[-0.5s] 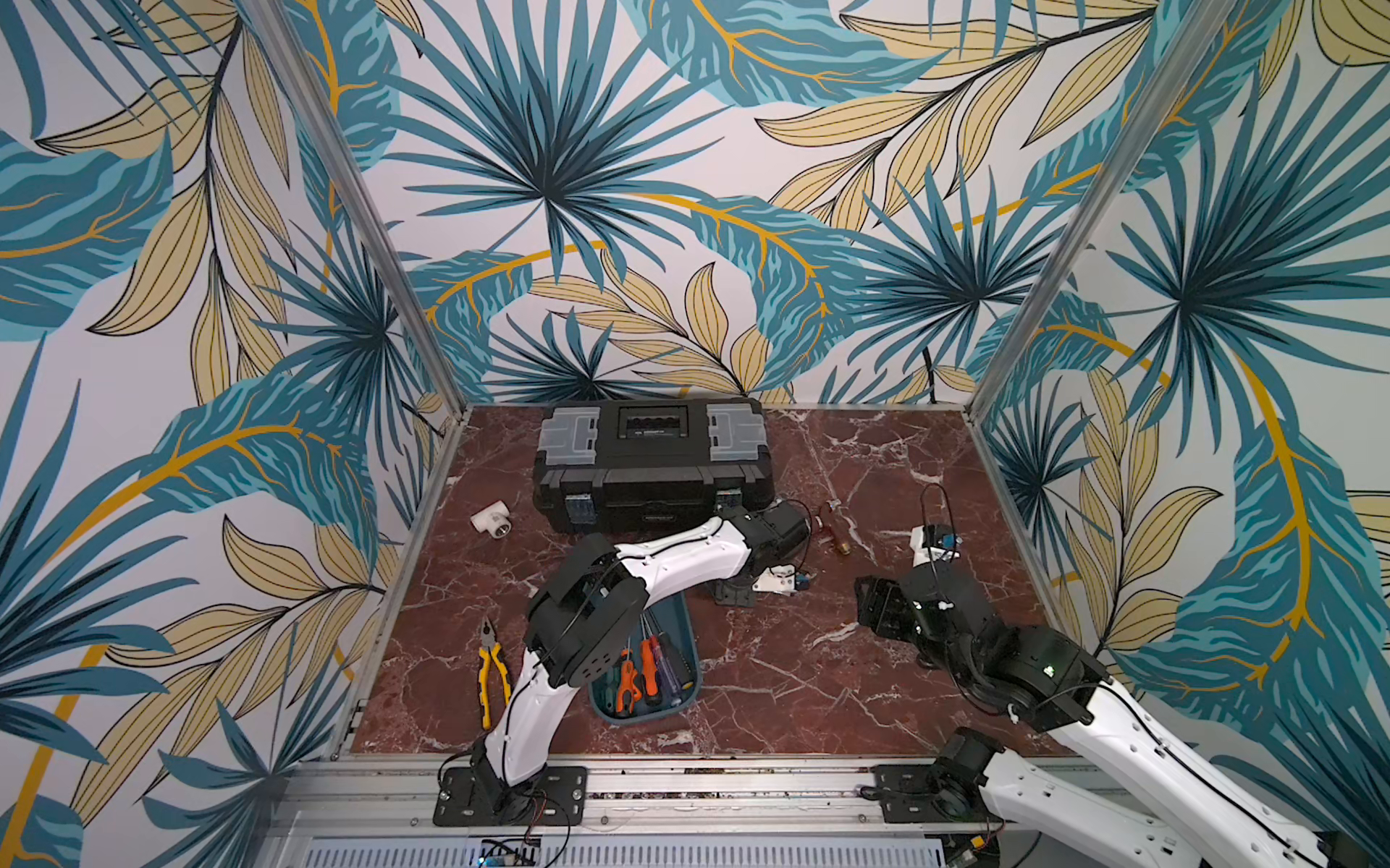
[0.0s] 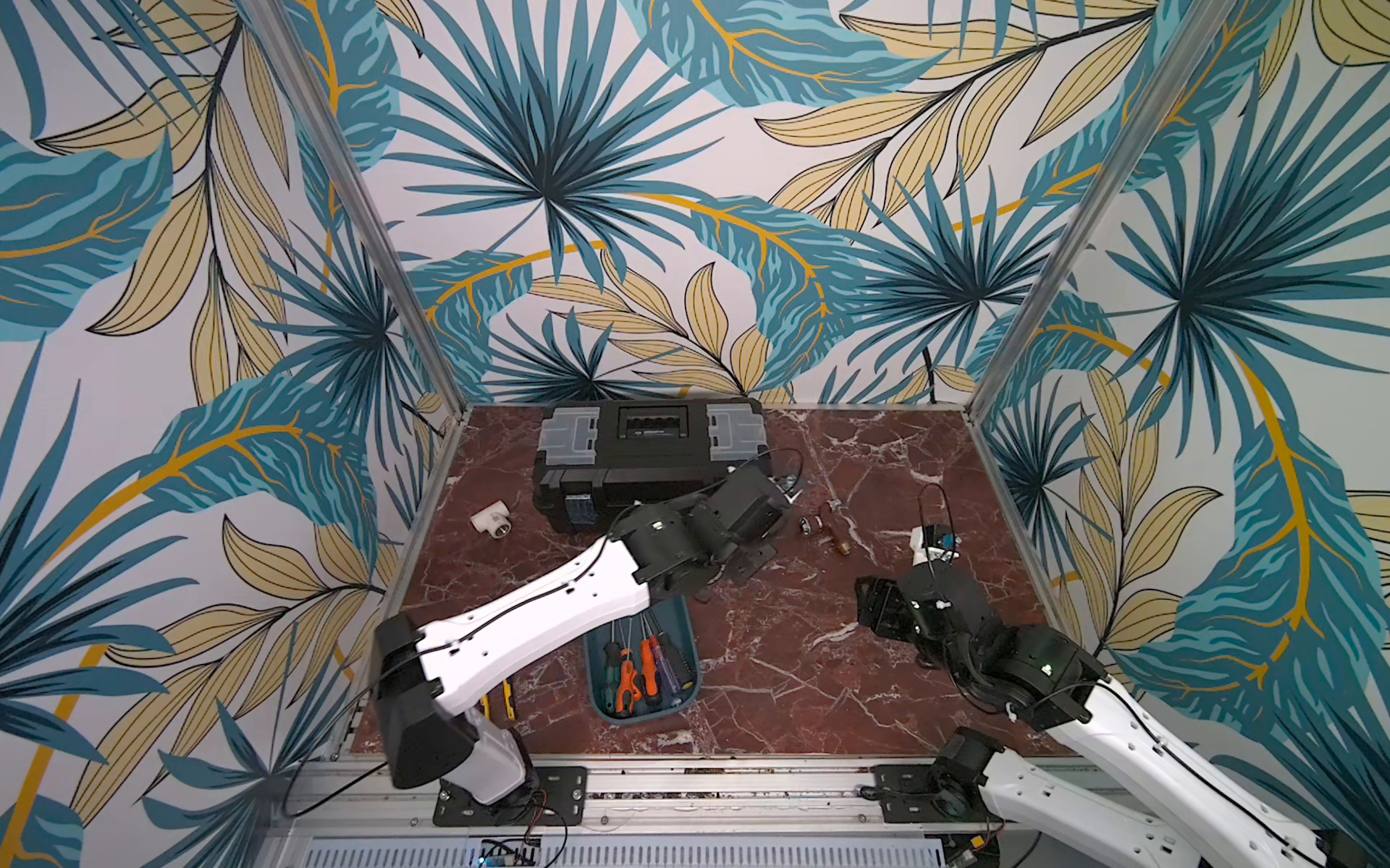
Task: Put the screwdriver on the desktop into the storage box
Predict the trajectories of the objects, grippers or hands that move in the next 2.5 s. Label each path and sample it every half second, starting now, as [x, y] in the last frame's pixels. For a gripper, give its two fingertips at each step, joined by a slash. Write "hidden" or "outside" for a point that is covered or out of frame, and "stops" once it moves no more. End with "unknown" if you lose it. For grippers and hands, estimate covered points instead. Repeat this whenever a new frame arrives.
left gripper: [734, 577]/[749, 573] [634, 673]/[651, 669] [623, 677]/[660, 673] [502, 558]/[552, 569] [510, 560]/[584, 560] [504, 547]/[578, 549]
right gripper: [862, 621]/[862, 582] [849, 621]/[847, 582] [849, 623]/[847, 584] [927, 545]/[945, 517] [886, 556]/[893, 527] [873, 562]/[877, 536]

